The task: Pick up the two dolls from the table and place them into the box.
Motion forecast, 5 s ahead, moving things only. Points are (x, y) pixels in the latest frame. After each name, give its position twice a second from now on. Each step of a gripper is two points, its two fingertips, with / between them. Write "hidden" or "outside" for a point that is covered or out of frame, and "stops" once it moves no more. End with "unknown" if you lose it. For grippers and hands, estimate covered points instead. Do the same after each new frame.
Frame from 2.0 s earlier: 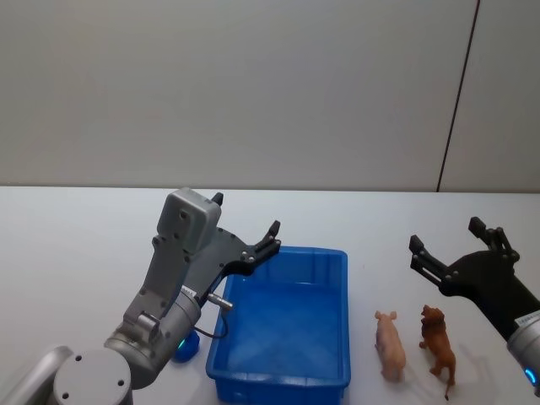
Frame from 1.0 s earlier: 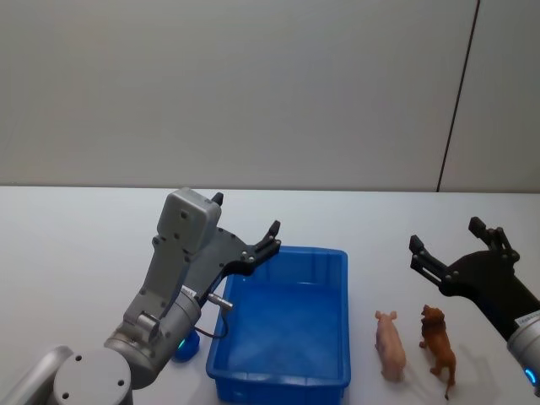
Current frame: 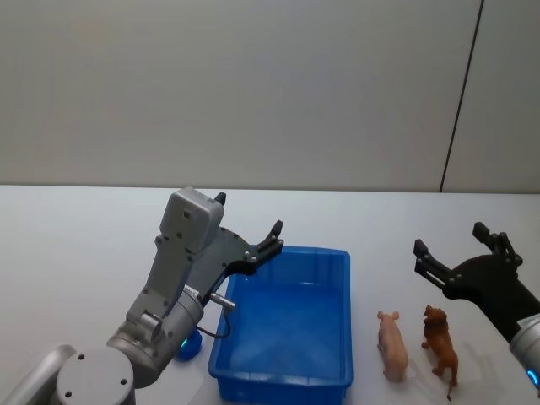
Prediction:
brown toy lion: (438, 343) (438, 343) (438, 343) (438, 343) (438, 343) (438, 343) (438, 332) (424, 298) (374, 282) (318, 309) (285, 320)
robot's right gripper: (414, 248)/(469, 230) (420, 275)/(474, 259) (423, 310)/(476, 296) (419, 338)/(471, 325) (416, 354)/(466, 339) (425, 356)/(455, 347) (432, 346)/(448, 342) (419, 313)/(435, 307) (364, 293)/(379, 286) (315, 293)/(332, 284) (299, 295)/(337, 275)

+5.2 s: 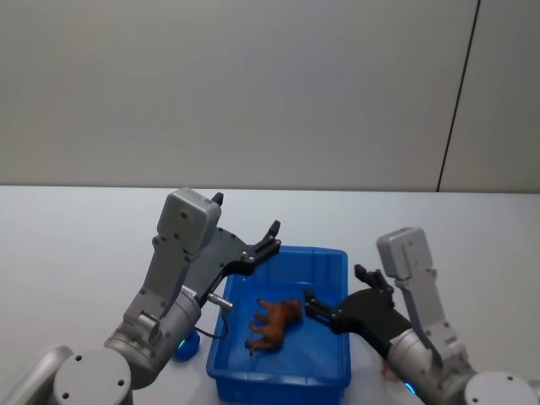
pink toy pig: (390, 345) (390, 345) (390, 345) (390, 345) (391, 345) (391, 335) (385, 314) (346, 277) (306, 327) (301, 342) (301, 343)
robot's right gripper: (307, 296)/(353, 273) (351, 306)/(402, 286) (380, 328)/(432, 310) (377, 349)/(428, 331) (372, 357)/(416, 340) (383, 354)/(404, 346) (377, 329)/(397, 321) (338, 292)/(358, 283) (298, 286)/(329, 270) (298, 287)/(347, 263) (351, 285)/(403, 266)

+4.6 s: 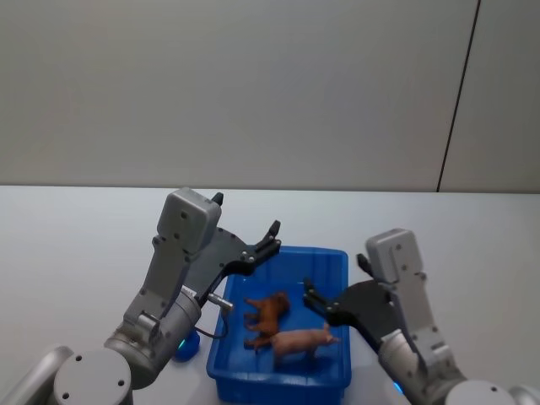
robot's left gripper: (218, 196)/(272, 222) (218, 196)/(272, 222) (218, 196)/(272, 222) (206, 207)/(260, 230) (180, 236)/(232, 253) (157, 265)/(208, 279) (145, 284)/(195, 298) (145, 295)/(193, 309) (148, 301)/(194, 315) (152, 306)/(197, 319) (164, 312)/(193, 320)
robot's right gripper: (305, 285)/(355, 262) (362, 286)/(415, 268) (388, 290)/(443, 274) (396, 291)/(451, 276) stops

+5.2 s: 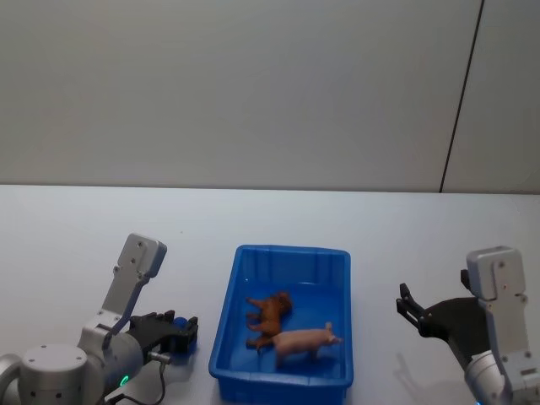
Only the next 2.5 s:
round blue toy: (181, 339) (181, 328) (183, 294) (209, 256) (250, 251) (258, 299)
robot's left gripper: (168, 315)/(188, 320) (174, 315)/(184, 318) (180, 277)/(187, 280) (208, 234)/(214, 237) (249, 227)/(258, 233) (272, 231)/(300, 252)

